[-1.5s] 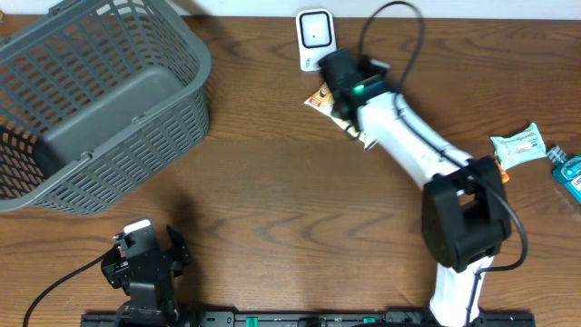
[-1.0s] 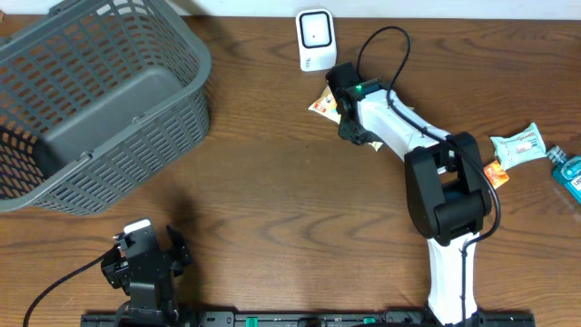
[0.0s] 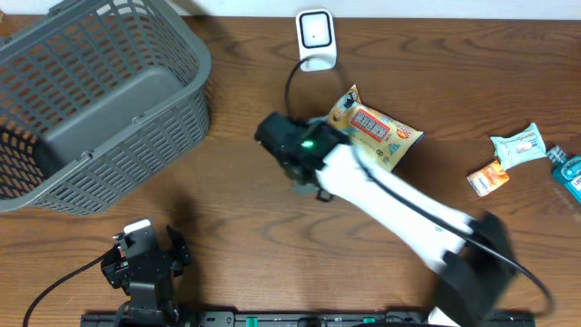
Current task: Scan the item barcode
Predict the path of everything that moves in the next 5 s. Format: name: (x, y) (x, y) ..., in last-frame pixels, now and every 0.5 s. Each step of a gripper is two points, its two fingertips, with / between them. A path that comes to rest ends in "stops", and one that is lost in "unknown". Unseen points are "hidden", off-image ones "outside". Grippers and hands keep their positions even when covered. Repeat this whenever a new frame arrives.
yellow snack bag: (370, 132) (366, 134) (361, 137) (356, 140) (363, 143) (366, 145) (368, 148) (369, 150) (369, 150) (366, 152) (363, 155)
robot's right gripper: (327, 170)/(327, 170) (383, 127)/(383, 127) (401, 145)/(401, 145) (381, 112)/(381, 112) (381, 154)/(381, 154) (387, 151)/(389, 151) (391, 171)/(393, 172) (366, 156)/(391, 162) (349, 137)/(392, 139) (346, 146)/(382, 137) (353, 150)/(354, 150)

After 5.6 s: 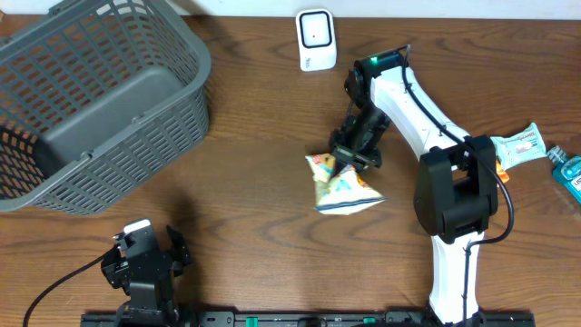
yellow snack bag: (342, 184) (325, 173) (314, 160) (329, 141) (343, 136) (356, 145) (353, 113) (328, 44) (328, 22) (323, 20) (319, 19)
robot's right gripper: (330, 183)/(331, 184) (309, 174)/(310, 175) (296, 162)/(297, 163) (309, 139)/(309, 140) (335, 142)/(335, 143) (361, 162)/(361, 163) (365, 111)/(365, 112) (350, 22)/(350, 23) (339, 16)/(339, 17) outside outside

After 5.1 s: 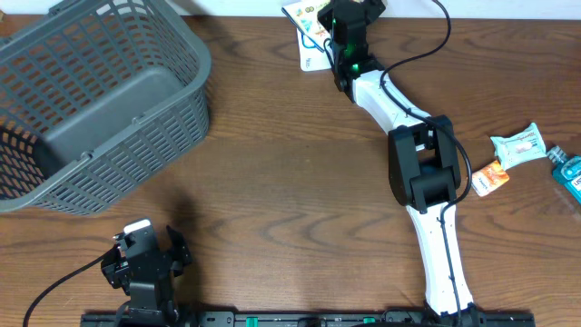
yellow snack bag: (318, 18) (357, 36) (491, 111) (529, 159) (536, 189) stops
robot's right gripper: outside (367, 8)/(368, 9) (553, 93)/(554, 94) (546, 155)/(563, 172) (559, 66)/outside (560, 112)/outside (508, 173)/(556, 209) (498, 182)/(550, 209) (472, 250)/(540, 257) (467, 307)/(550, 315) (462, 263)/(540, 260)

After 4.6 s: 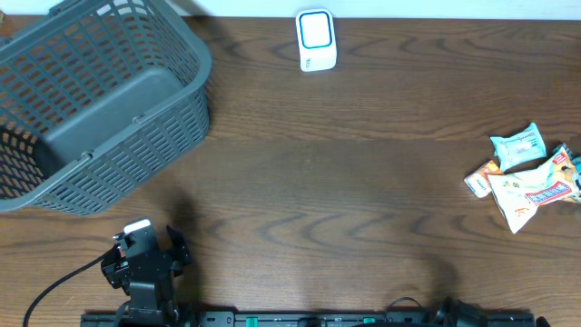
robot's left gripper: (118, 246)/(167, 230) (118, 246)/(167, 230) (118, 246)/(167, 230) (118, 246)/(167, 230) (118, 246)/(167, 230) (118, 246)/(167, 230) (118, 246)/(167, 230) (129, 228)/(177, 213) (124, 201)/(172, 185) (131, 191)/(182, 183) (139, 188)/(191, 184)
robot's right gripper: (466, 308)/(552, 313) (456, 250)/(532, 241) (420, 222)/(481, 194) (388, 210)/(435, 178) (399, 194)/(445, 180) (402, 192)/(449, 180) stops

